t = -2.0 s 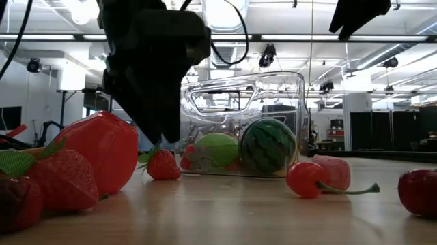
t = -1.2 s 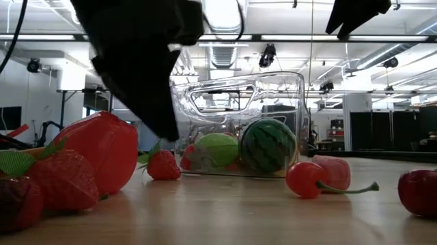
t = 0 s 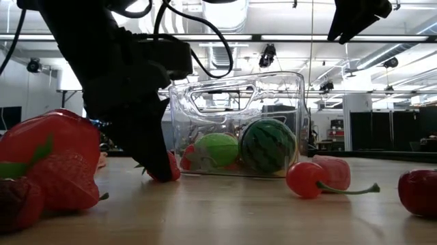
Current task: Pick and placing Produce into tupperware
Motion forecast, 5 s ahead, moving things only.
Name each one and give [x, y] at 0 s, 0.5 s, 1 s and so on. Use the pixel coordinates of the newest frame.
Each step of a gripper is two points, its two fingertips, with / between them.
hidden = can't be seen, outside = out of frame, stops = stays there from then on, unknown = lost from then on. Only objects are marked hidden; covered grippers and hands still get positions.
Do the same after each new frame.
small red strawberry: [163, 165] [163, 165] [156, 130] [189, 64] [221, 89] [227, 143] stops
robot's left gripper: [159, 167]/[168, 176] [161, 168]/[169, 176] [159, 170]/[162, 173] [190, 44]/[192, 36] [228, 74]/[241, 64] [185, 55]/[200, 27] [123, 61]/[151, 22] [52, 81]/[43, 62] [1, 109]/outside [2, 131]/outside [8, 134]/outside
robot's right gripper: [330, 42]/[340, 44] [329, 42]/[340, 44] [329, 42]/[341, 44] [329, 42]/[341, 44] [332, 43]/[343, 46] [346, 48]/[351, 54] [369, 40]/[352, 61] outside/[369, 35] [399, 14]/[383, 74] outside/[432, 117] outside/[404, 163]

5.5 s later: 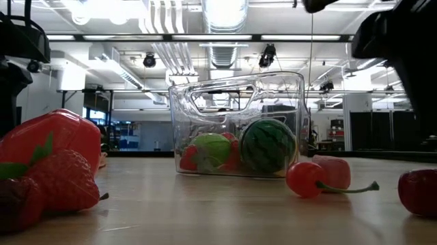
dark red cherry: [423, 193] [423, 193] [423, 193] [423, 193] [423, 193] [423, 193] [423, 193] [423, 193] [391, 189] [372, 187] [371, 188]
robot's left gripper: [9, 135]/outside [19, 133]/outside [19, 132]/outside [9, 135]/outside [9, 135]/outside [12, 134]/outside [12, 135]/outside [9, 134]/outside outside stops
robot's right gripper: outside/[435, 134] outside [409, 65]/[384, 72] [391, 108]/[394, 98] outside outside outside outside outside/[381, 171] [423, 173]/[367, 174] [385, 193]/[350, 183]

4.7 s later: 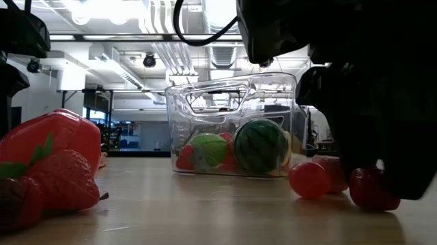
dark red cherry: [374, 189] [369, 187] [355, 164] [308, 77] [269, 79] [231, 129] [216, 161] stops
bright red cherry: [308, 180] [308, 180] [308, 180] [308, 180] [307, 180] [306, 180] [307, 180] [306, 180] [301, 180] [293, 180] [287, 180]
pink fruit chunk: [331, 174] [330, 174] [330, 174] [330, 174] [330, 174] [330, 174] [330, 174] [330, 174] [327, 157] [323, 130] [293, 58]
robot's right gripper: [405, 193]/[361, 185] [382, 198]/[353, 188] [382, 197]/[366, 192] [277, 57]/[278, 64] [252, 84]/[256, 84] [262, 64]/[265, 68] [330, 76]/[319, 88] [343, 162]/[337, 153] [332, 184]/[326, 171] [329, 182]/[324, 175] [283, 3]/[287, 13]

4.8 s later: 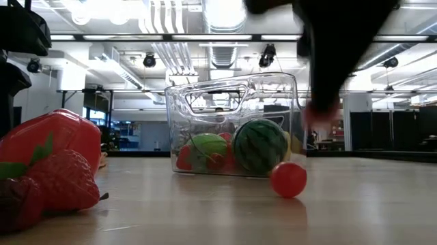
red bell pepper: [49, 157] [49, 157] [49, 157] [49, 157] [49, 157] [49, 157] [49, 156] [49, 155] [55, 154] [85, 77] [208, 54]
pink fruit chunk: [320, 114] [265, 2] hidden hidden hidden hidden hidden hidden hidden hidden hidden
robot's left gripper: [4, 136]/outside [14, 134]/outside [11, 134]/outside [16, 128]/outside [42, 97]/outside [85, 116]/outside [84, 139]/outside [98, 147]/[12, 140] [99, 157]/[20, 159] [116, 97]/[60, 88] [216, 58]/[214, 49]
robot's right gripper: [320, 124]/[318, 125] [259, 25]/[268, 33] [286, 17]/[289, 42] [313, 36]/[316, 68] [301, 35]/[309, 63] [302, 34]/[312, 63] [302, 36]/[309, 63] [302, 36]/[307, 63] [302, 36]/[308, 63] [295, 36]/[304, 61] outside

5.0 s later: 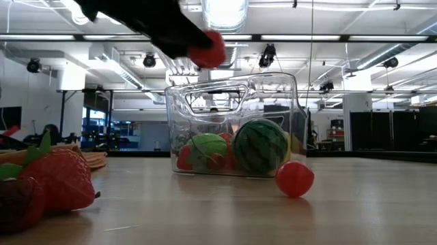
red bell pepper: [206, 49] [232, 128] [234, 133] stops
large red strawberry: [55, 180] [55, 180] [55, 180] [55, 180] [55, 180] [55, 180] [57, 179] [85, 175] [110, 174] [113, 176] [113, 175]
dark red cherry with stem: [13, 204] [13, 204] [13, 204] [13, 204] [13, 204] [13, 204] [15, 204] [27, 201] [31, 199] [27, 199] [27, 199]
robot's left gripper: [212, 53]/[208, 43] [222, 119]/[226, 108] [159, 49]/[129, 12] [63, 76]/outside [95, 46]/outside [119, 137]/outside [102, 160]/[15, 168] [116, 162]/[79, 168] [125, 161]/[96, 165] [138, 160]/[99, 170] [147, 162]/[105, 172]
robot's right gripper: outside outside/[336, 1] outside/[341, 2] [333, 3]/[350, 13] [344, 15]/[358, 23] [368, 19]/[378, 25] [381, 29]/[392, 34] stops

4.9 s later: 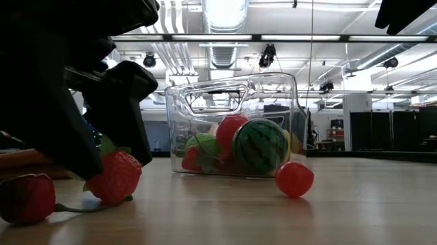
large red strawberry: [113, 176] [119, 175] [117, 175] [191, 86] [217, 121] [219, 134] stops
dark red cherry with stem: [27, 199] [27, 199] [27, 199] [27, 199] [27, 199] [27, 199] [27, 199] [27, 199] [27, 199] [34, 197] [119, 97]
robot's left gripper: [144, 162]/[99, 171] [151, 176]/[114, 194] [147, 185]/[128, 195] [215, 39]/[214, 35] [221, 98]/[229, 90] [91, 30]/outside [87, 146]/[12, 138] [67, 175]/[3, 189] [70, 187]/[10, 201] [58, 197]/[24, 208] [103, 156]/[95, 158]
robot's right gripper: [378, 29]/[389, 34] [378, 29]/[389, 34] [378, 30]/[389, 34] [377, 30]/[391, 35] [369, 21]/[384, 28] [374, 38]/[387, 41] [381, 43]/[393, 45] [381, 43]/[393, 45] [381, 43]/[393, 45] [382, 45]/[394, 47] [383, 46]/[395, 48]

